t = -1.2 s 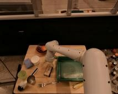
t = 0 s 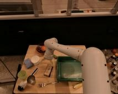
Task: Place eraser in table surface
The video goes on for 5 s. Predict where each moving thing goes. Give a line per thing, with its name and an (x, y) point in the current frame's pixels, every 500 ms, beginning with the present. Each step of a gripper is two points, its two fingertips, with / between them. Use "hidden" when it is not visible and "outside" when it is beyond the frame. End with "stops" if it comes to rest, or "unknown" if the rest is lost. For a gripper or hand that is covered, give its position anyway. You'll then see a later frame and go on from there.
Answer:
robot's right gripper: (53, 67)/(41, 64) (52, 63)/(40, 60) (50, 60)/(38, 56) stops

